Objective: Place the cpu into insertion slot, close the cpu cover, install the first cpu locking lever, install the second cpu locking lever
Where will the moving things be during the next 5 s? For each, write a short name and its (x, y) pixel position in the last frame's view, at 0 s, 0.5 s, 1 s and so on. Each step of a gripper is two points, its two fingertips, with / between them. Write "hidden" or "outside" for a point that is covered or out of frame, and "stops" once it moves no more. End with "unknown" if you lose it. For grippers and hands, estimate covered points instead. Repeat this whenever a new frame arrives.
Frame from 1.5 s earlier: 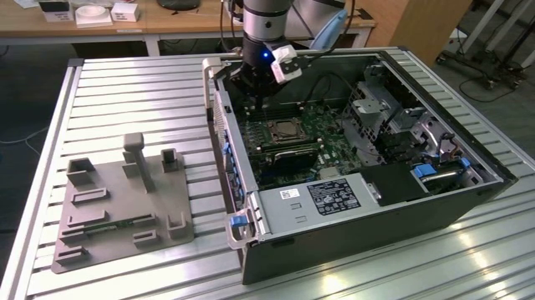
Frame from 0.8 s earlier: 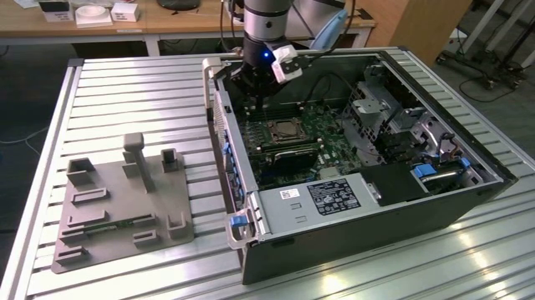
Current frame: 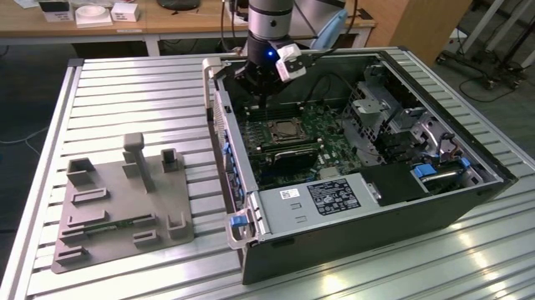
metal CPU locking lever: (267, 108) (272, 110) (278, 112) stops
gripper: (263, 108)/(263, 108) (265, 107)/(265, 107) (267, 107)/(267, 107) (269, 108)/(269, 108) (270, 108)/(270, 108) (272, 109)/(272, 109) (275, 109)/(274, 109) (276, 110)/(276, 110) stops

